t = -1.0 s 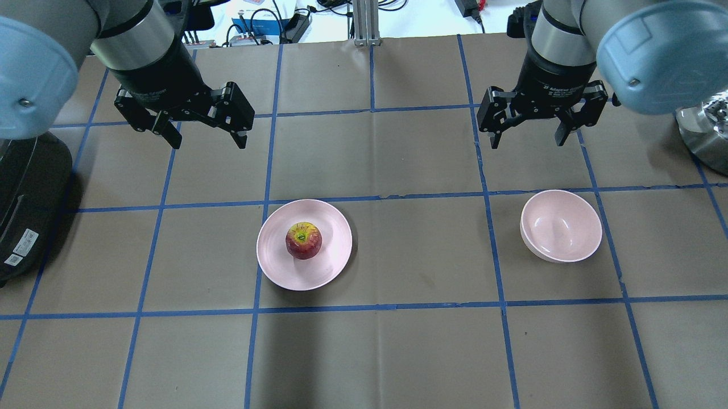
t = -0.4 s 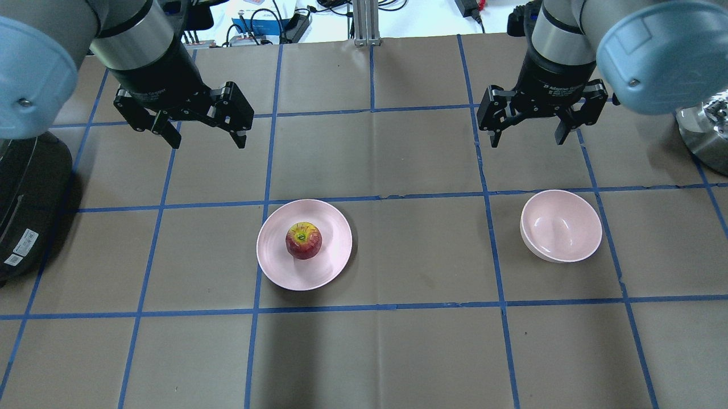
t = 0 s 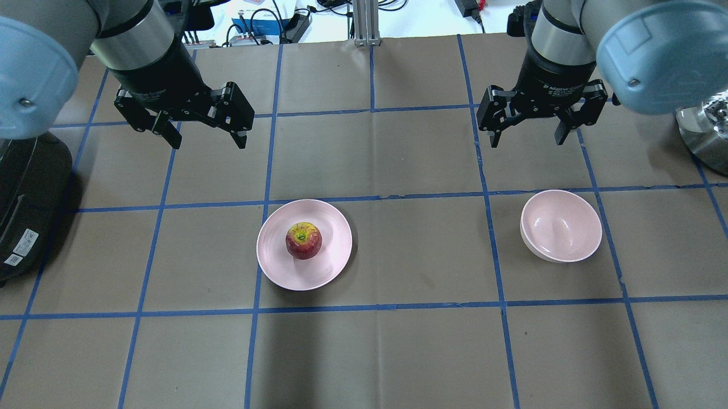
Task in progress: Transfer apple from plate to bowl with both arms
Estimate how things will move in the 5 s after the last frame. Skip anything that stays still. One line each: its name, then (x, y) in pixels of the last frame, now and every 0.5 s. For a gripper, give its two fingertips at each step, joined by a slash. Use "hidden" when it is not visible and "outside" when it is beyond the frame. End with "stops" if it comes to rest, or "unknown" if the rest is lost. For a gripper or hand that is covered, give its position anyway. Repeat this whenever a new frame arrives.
red apple: (304, 241) (304, 241) (304, 241) (304, 241) (304, 241) (304, 241) (300, 229) (294, 210) (286, 194) stops
pink bowl: (561, 226) (561, 226) (561, 226) (561, 226) (560, 226) (558, 224) (521, 221) (466, 215) (429, 219) (428, 225) (428, 225)
robot's left gripper: (183, 145)/(242, 144) (193, 152)/(250, 151) (235, 204)/(285, 200) (277, 223)/(320, 219) (285, 229)/(327, 226) (286, 239)/(327, 237) (286, 242)/(319, 242) (280, 220)/(313, 220) (269, 196)/(308, 195) (266, 192)/(305, 191) (267, 191)/(306, 189)
robot's right gripper: (495, 142)/(555, 140) (502, 142)/(561, 140) (561, 164)/(616, 162) (581, 197)/(629, 197) (578, 228)/(617, 230) (596, 233)/(598, 233) (564, 211)/(567, 212) (487, 209)/(489, 209) (464, 225)/(466, 225) (455, 223)/(471, 226) (464, 158)/(511, 165)

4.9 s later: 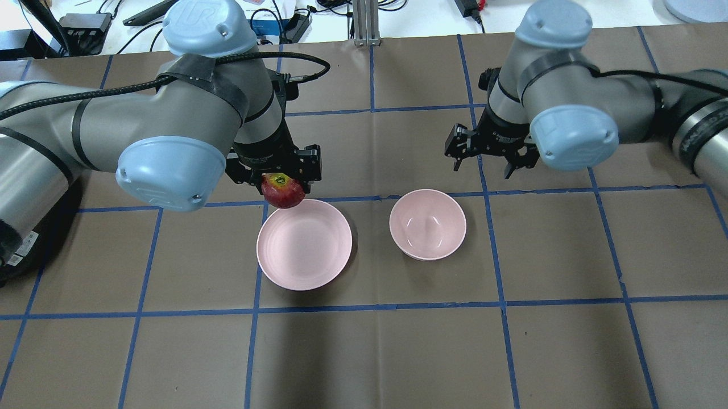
red apple: (283, 189) (291, 192) (331, 200) (396, 205) (419, 216) (427, 223) stops
robot's left gripper: (267, 191)/(306, 189) (271, 194)/(310, 191) (314, 204)/(351, 196) (380, 212)/(412, 197) (410, 223)/(440, 208) (413, 231)/(444, 217) (403, 212)/(445, 195) (330, 183)/(381, 173) (216, 168)/(274, 166) (196, 147)/(254, 144) (195, 148)/(253, 145)
robot's right gripper: (459, 169)/(502, 176) (501, 115)/(558, 119) (503, 107)/(565, 112) (503, 110)/(565, 114) (555, 114)/(619, 114) (562, 118)/(626, 116) (560, 117)/(625, 116) (557, 116)/(620, 116) (534, 113)/(596, 116) (489, 108)/(549, 110) (483, 109)/(543, 110)

